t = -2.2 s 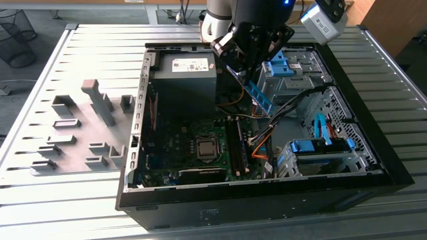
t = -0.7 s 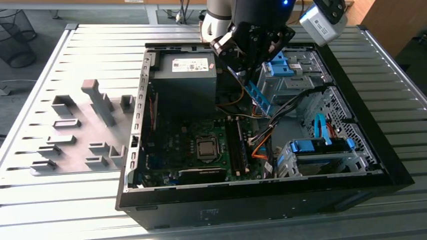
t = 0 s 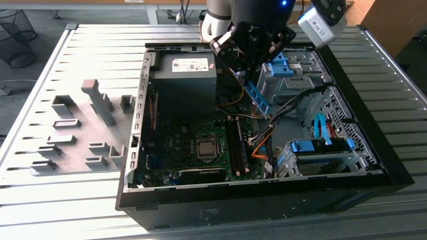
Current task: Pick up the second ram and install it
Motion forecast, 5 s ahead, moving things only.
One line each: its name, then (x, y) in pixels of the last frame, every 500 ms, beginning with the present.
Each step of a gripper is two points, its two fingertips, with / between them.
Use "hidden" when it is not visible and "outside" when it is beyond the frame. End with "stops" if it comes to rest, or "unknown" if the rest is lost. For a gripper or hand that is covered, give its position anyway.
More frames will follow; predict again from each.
blue RAM stick: (249, 90) (249, 90) (249, 91) (249, 91) (249, 91) (249, 91) (248, 91) (248, 92) (247, 95) (246, 99) (246, 101)
gripper: (245, 88)/(243, 88) (245, 88)/(243, 88) (245, 88)/(243, 88) (245, 88)/(243, 88) (245, 88)/(243, 88) (245, 88)/(243, 88) (245, 88)/(243, 88) (245, 89)/(243, 89) (245, 91)/(243, 91) (244, 94)/(242, 94) (243, 96)/(241, 96)

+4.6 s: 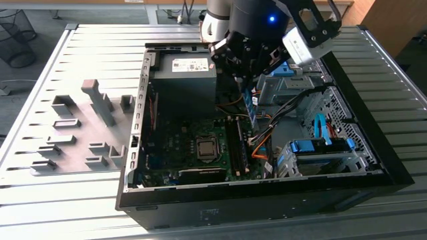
blue RAM stick: (246, 100) (245, 102) (245, 103) (245, 103) (244, 105) (244, 106) (244, 107) (244, 108) (244, 109) stops
gripper: (244, 94)/(242, 95) (243, 97)/(241, 97) (243, 97)/(241, 97) (243, 97)/(241, 97) (242, 98)/(240, 99) (242, 100)/(240, 100) (242, 101)/(240, 101) (241, 102)/(240, 102) (241, 102)/(240, 102) (241, 103)/(239, 103) (241, 106)/(239, 106)

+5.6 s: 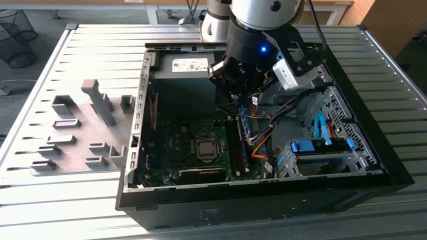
blue RAM stick: (243, 115) (243, 115) (243, 115) (242, 118) (241, 121) (241, 124) (241, 125) (240, 130) (240, 132) (240, 134) (240, 137)
gripper: (240, 109)/(238, 109) (240, 109)/(238, 109) (240, 109)/(238, 109) (239, 111)/(237, 111) (238, 114)/(236, 114) (238, 115)/(236, 115) (238, 117)/(236, 117) (237, 120)/(235, 120) (236, 121)/(235, 121) stops

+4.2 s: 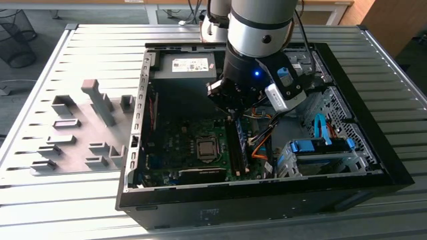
blue RAM stick: (240, 132) (240, 135) (240, 138) (240, 139) (240, 141) (240, 142) stops
gripper: (236, 121)/(235, 121) (236, 123)/(234, 123) (236, 126)/(234, 126) (236, 128)/(234, 128) (236, 129)/(234, 129) (236, 131)/(234, 131) (235, 133)/(234, 133) (235, 134)/(233, 134) (235, 136)/(233, 136) stops

